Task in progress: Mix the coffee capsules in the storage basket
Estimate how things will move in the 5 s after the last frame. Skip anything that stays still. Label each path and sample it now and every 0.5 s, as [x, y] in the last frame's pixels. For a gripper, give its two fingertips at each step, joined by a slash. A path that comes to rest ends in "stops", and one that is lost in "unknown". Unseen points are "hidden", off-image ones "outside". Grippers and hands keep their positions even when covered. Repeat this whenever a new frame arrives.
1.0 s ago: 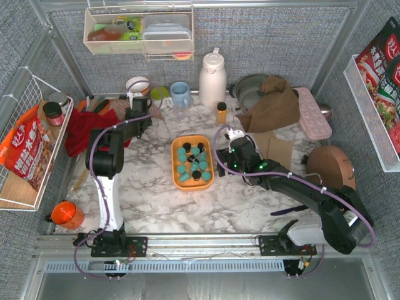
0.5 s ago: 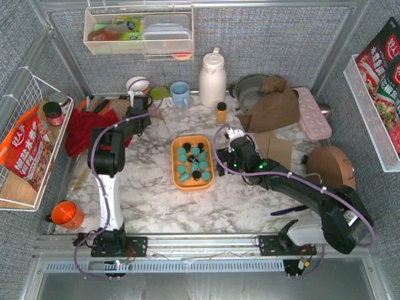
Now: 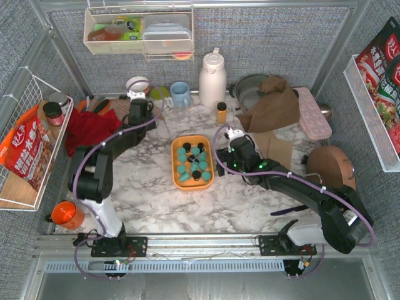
robot's left gripper: [143, 123]/[153, 121] [172, 145]/[181, 148] [186, 173]/[193, 178] [183, 177]/[199, 184] [166, 159]/[186, 162] [132, 155]/[155, 152] [107, 164]/[129, 158] [104, 158]/[125, 154] [93, 155]/[113, 146] [100, 151]/[120, 145] [100, 151]/[120, 146]
robot's right gripper: [217, 166]/[235, 161] [219, 165]/[237, 160] [220, 165]/[237, 160] [220, 165]/[238, 160] [224, 165]/[243, 160] [254, 155]/[276, 152] [266, 154]/[287, 156] [260, 153]/[281, 153] stops

